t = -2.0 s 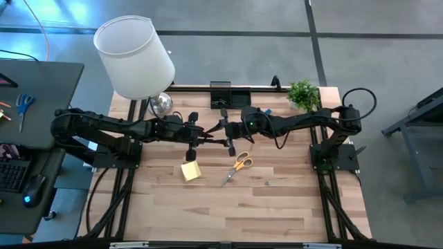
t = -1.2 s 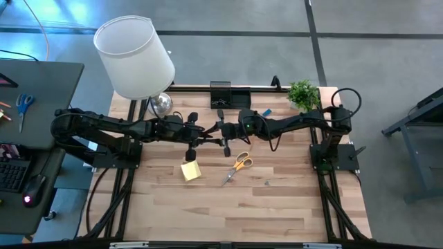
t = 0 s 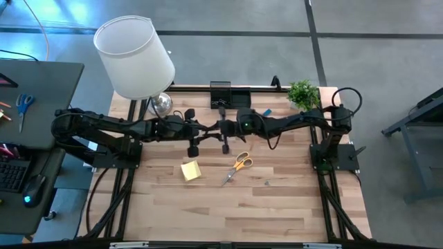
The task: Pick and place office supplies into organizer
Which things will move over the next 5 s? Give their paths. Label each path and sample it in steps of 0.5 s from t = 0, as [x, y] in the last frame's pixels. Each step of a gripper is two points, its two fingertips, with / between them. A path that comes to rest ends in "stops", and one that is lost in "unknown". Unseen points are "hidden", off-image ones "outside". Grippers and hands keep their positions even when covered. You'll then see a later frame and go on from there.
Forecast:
small black binder clip: [208, 133] [208, 133] [219, 91] [224, 82] [227, 81] hidden hidden hidden hidden hidden hidden
robot's left gripper: [211, 130]/[211, 136] [201, 121]/[203, 130] [198, 125]/[200, 133] [199, 124]/[200, 133] [199, 125]/[200, 133] [199, 125]/[200, 133] [199, 125]/[200, 134] [199, 125]/[200, 134] [201, 133]/[202, 141] [203, 130]/[204, 139] [203, 130]/[204, 139]
robot's right gripper: [203, 133]/[203, 132] [205, 130]/[205, 128] [215, 92]/[216, 90] [224, 77]/[224, 76] [225, 77]/[226, 76] [226, 80]/[228, 77] [225, 77]/[227, 73] [231, 93]/[233, 88] [234, 106]/[236, 101] [252, 110]/[256, 106] [258, 118]/[262, 115]

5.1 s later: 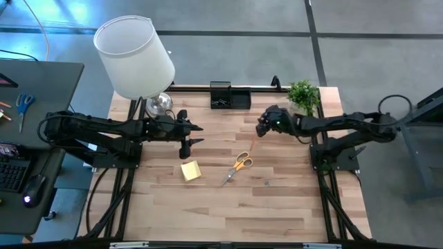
robot's left gripper: [203, 130]/[204, 139] [203, 131]/[204, 139] [199, 138]/[199, 147] [200, 138]/[200, 146] [199, 138]/[200, 146] [200, 138]/[200, 146] [200, 138]/[200, 146] [200, 138]/[200, 146] [202, 143]/[202, 152] stops
robot's right gripper: [257, 120]/[261, 117] [254, 131]/[258, 128] [255, 141]/[259, 138] [257, 141]/[257, 141] [251, 136]/[251, 136] [253, 135]/[253, 135] [253, 144]/[257, 141] [259, 146]/[262, 144] stops

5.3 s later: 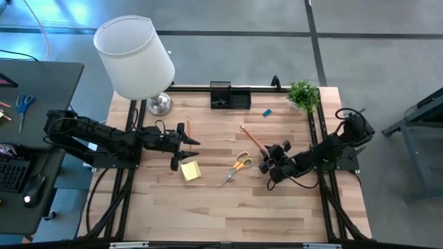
orange pencil: [254, 139] [254, 139] [254, 139] [255, 140] [247, 143] [232, 147] [219, 141] [207, 136] stops
robot's left gripper: [200, 145]/[199, 154] [200, 145]/[199, 154] [200, 146]/[199, 154] [200, 146]/[199, 154] [200, 145]/[199, 154] [199, 144]/[197, 153] [196, 133]/[194, 143] [196, 131]/[193, 141] [201, 129]/[201, 138] [201, 132]/[201, 133] [202, 134]/[202, 134]
robot's right gripper: [259, 150]/[263, 147] [259, 150]/[263, 146] [258, 148]/[261, 146] [260, 148]/[260, 148] [259, 143]/[259, 143] [242, 153]/[242, 152] [223, 149]/[223, 149] [220, 140]/[220, 140] [217, 136]/[217, 136] stops

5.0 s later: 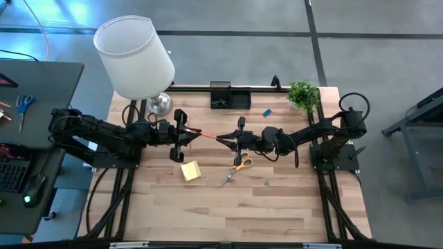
orange pencil: [204, 135] [204, 138] [202, 140] [199, 140] [198, 141] [196, 141] stops
robot's right gripper: [216, 138]/[217, 136] [216, 143]/[216, 140] [216, 146]/[217, 137] [216, 142]/[216, 141] [203, 144]/[203, 144] [198, 143]/[198, 143] [198, 138]/[198, 138] [208, 140]/[208, 139] [201, 145]/[201, 138] [198, 146]/[198, 140] [198, 143]/[198, 142]

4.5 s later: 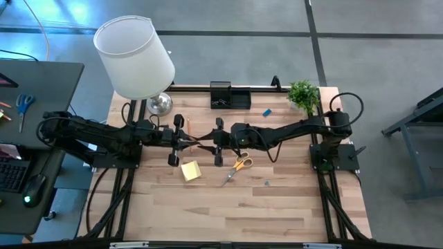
orange pencil: [195, 140] [195, 138] [197, 132] [208, 108] [214, 80] [214, 77] [214, 81] [215, 85] stops
robot's left gripper: [200, 142]/[200, 142] [200, 142]/[200, 142] [200, 132]/[200, 137] [189, 123]/[190, 133] [190, 131]/[190, 142] [190, 132]/[190, 143] [190, 132]/[190, 143] [190, 133]/[190, 143] [190, 133]/[190, 143] [190, 130]/[191, 140] [189, 127]/[191, 137]
robot's right gripper: [198, 146]/[198, 140] [198, 143]/[198, 142] [198, 133]/[198, 133] [205, 108]/[205, 108] [215, 76]/[215, 76] [210, 76]/[210, 76] [212, 82]/[213, 81] [210, 82]/[212, 78] [209, 94]/[211, 88] [222, 124]/[222, 121] [246, 124]/[247, 122]

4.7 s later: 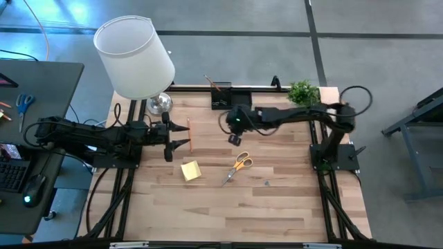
robot's right gripper: [229, 127]/[229, 125] [250, 132]/[252, 130] [252, 154]/[253, 151] [260, 171]/[262, 168] [255, 171]/[256, 168] [248, 158]/[249, 155] [258, 180]/[261, 174] [264, 188]/[269, 182] [267, 184]/[271, 180] stops

